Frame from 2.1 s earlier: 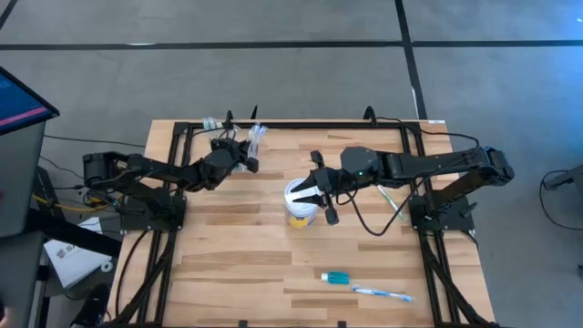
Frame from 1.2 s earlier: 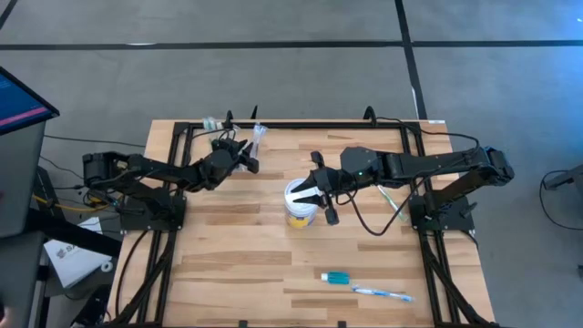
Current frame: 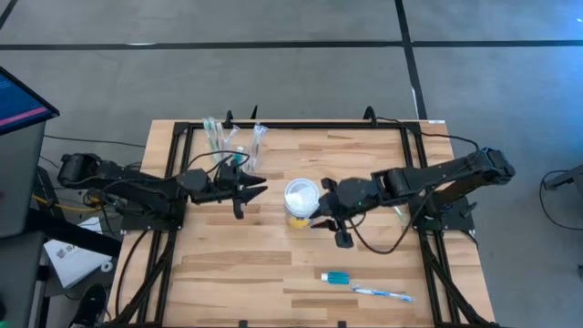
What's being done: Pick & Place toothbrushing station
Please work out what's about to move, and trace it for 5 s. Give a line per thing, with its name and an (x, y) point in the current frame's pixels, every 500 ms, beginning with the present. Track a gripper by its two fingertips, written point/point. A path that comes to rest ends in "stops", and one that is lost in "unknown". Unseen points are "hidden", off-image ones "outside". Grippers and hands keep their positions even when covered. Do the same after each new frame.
robot's left gripper: (266, 179)/(267, 185) (266, 191)/(266, 198) (265, 201)/(264, 209) (264, 208)/(263, 215) stops
robot's right gripper: (310, 227)/(309, 219) (338, 243)/(338, 235) (355, 262)/(355, 255) (344, 279)/(344, 272) (333, 283)/(333, 276) (326, 283)/(326, 276) stops

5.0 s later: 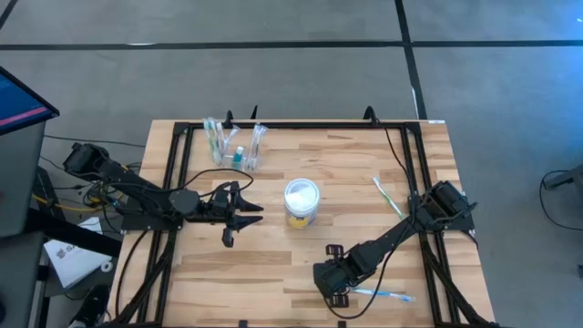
small teal mouthwash bottle: hidden hidden hidden hidden hidden (297, 257) (284, 241) (275, 223) (273, 205) (273, 194) (274, 191)
robot's left gripper: (263, 210)/(263, 217) (263, 210)/(263, 217) (263, 209)/(263, 217) (263, 209)/(263, 217) (263, 209)/(263, 217) (263, 209)/(263, 217) (263, 209)/(263, 217) (263, 208)/(262, 216) (262, 201)/(262, 209) (266, 191)/(267, 198) (268, 188)/(270, 195)
robot's right gripper: (327, 285)/(327, 277) (328, 287)/(327, 280) (327, 285)/(327, 280) (319, 282)/(319, 277) (302, 274)/(301, 269) (286, 262)/(286, 256) (273, 244)/(272, 238) (265, 221)/(265, 215) (263, 202)/(265, 196) (264, 190)/(266, 185) (265, 187)/(267, 182)

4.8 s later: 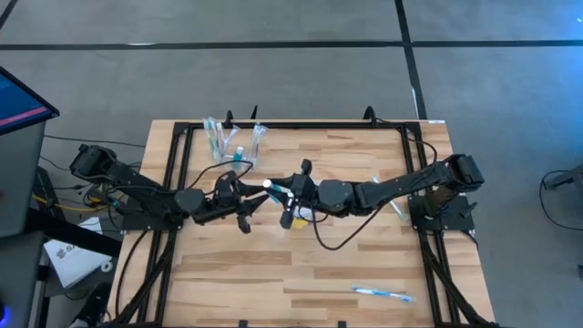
small teal mouthwash bottle: (274, 191) (275, 190) (275, 188) (275, 186) (276, 185) (273, 182) (266, 178) (260, 174) (252, 170) (247, 168) (242, 165)
robot's left gripper: (268, 188)/(270, 195) (268, 188)/(269, 195) (269, 185)/(271, 192) (270, 181)/(273, 187) (278, 177)/(280, 182) (278, 177)/(280, 181) (277, 177)/(279, 181) (267, 172)/(270, 176) (253, 166)/(256, 169) (247, 165)/(251, 167) (243, 162)/(247, 164)
robot's right gripper: (265, 187)/(267, 181) (266, 185)/(269, 180) (265, 182)/(268, 177) (265, 182)/(268, 177) (266, 182)/(268, 177) (265, 184)/(269, 177) (267, 184)/(271, 177) (275, 181)/(279, 172) (283, 181)/(287, 173) stops

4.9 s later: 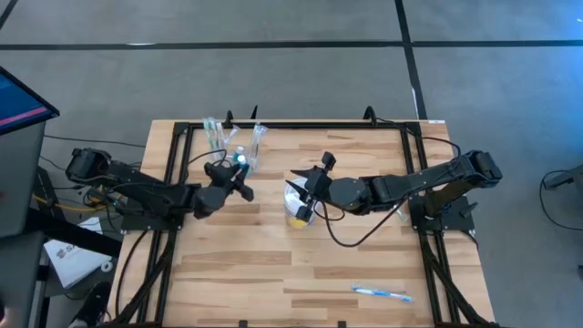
small teal mouthwash bottle: (243, 166) (239, 162) (235, 157) (231, 154) (228, 150) (227, 149) (227, 149) (228, 150) hidden hidden (228, 160)
robot's left gripper: (244, 162)/(248, 165) (239, 158)/(243, 160) (233, 155)/(237, 156) (230, 151)/(234, 152) (228, 148)/(232, 149) (226, 147)/(231, 148) (226, 147)/(231, 148) (227, 147)/(232, 148) (225, 147)/(233, 149) (228, 149)/(235, 151) (236, 155)/(242, 158)

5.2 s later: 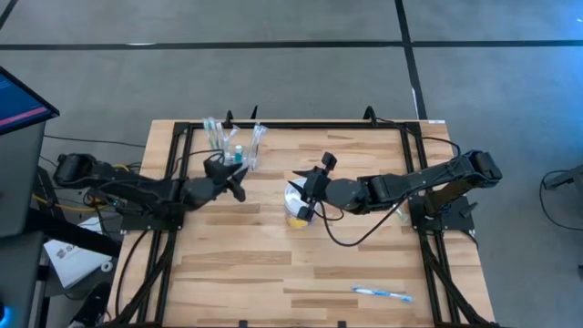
robot's left gripper: (242, 163)/(247, 166) (249, 181)/(253, 186) (252, 188)/(255, 193) stops
robot's right gripper: (289, 181)/(293, 173) (309, 183)/(313, 175) (337, 195)/(340, 188) (349, 222)/(352, 214) (362, 249)/(364, 240) (378, 276)/(379, 268) (396, 298)/(398, 290) (407, 306)/(410, 298) (403, 304)/(406, 296) (397, 303)/(399, 295) (394, 302)/(396, 294)

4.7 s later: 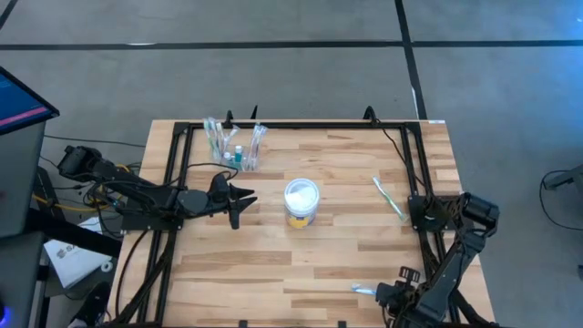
blue wrapped toothbrush: (383, 293) (383, 293) (383, 293) (383, 292) (383, 287) (380, 277) (368, 269) (348, 260) (333, 252) (321, 245) (308, 235)
robot's left gripper: (254, 192)/(257, 197) (254, 192)/(257, 197) (254, 192)/(257, 197) (254, 192)/(257, 197) (254, 192)/(257, 197) (256, 194)/(258, 200) (258, 200)/(259, 206) (259, 203)/(258, 209) (258, 206)/(257, 212) (257, 206)/(255, 212) (255, 205)/(252, 210)
robot's right gripper: (395, 302)/(397, 294) (393, 303)/(395, 295) (393, 299)/(394, 296) (395, 294)/(395, 294) (396, 286)/(396, 286) (393, 277)/(393, 277) (382, 268)/(382, 268) (362, 256)/(362, 256) (350, 241)/(350, 241) (335, 232)/(335, 232) (323, 217)/(323, 217)

